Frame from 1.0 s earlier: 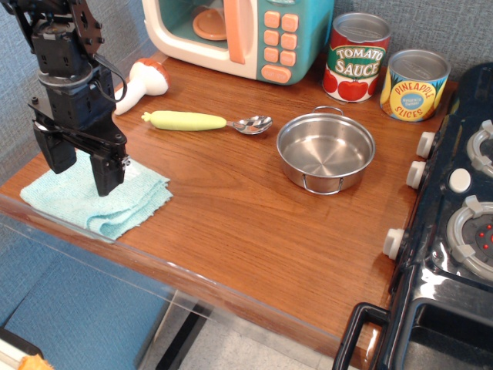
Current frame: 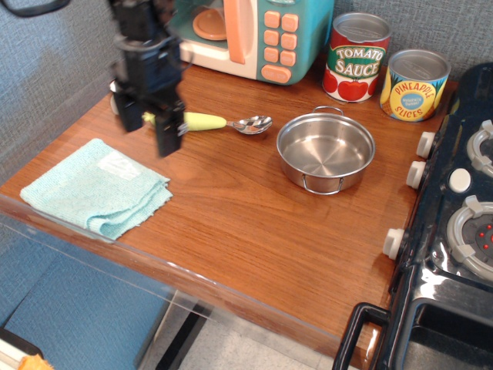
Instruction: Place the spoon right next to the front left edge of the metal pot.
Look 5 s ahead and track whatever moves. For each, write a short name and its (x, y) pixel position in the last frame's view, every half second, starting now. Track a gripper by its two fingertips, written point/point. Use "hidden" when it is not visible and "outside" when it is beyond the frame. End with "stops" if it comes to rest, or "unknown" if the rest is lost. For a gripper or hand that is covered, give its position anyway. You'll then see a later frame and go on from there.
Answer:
spoon with yellow-green handle: (206, 123) (206, 123) (206, 123) (205, 122) (201, 122) (198, 140) (215, 171) (202, 225) (214, 217) (237, 199) (242, 200)
metal pot: (325, 152) (325, 152) (325, 152) (325, 152) (325, 152) (325, 152) (325, 152) (325, 152) (325, 152) (335, 151) (337, 151)
black robot gripper: (133, 128)/(168, 153) (177, 105)/(201, 129) (190, 104)/(210, 123) (188, 118)/(207, 138) (185, 123)/(196, 136) (180, 142)/(197, 154) (193, 180)/(222, 190) (180, 238)/(208, 249) (195, 227)/(222, 239) (219, 207)/(244, 220) (203, 205)/(246, 226)

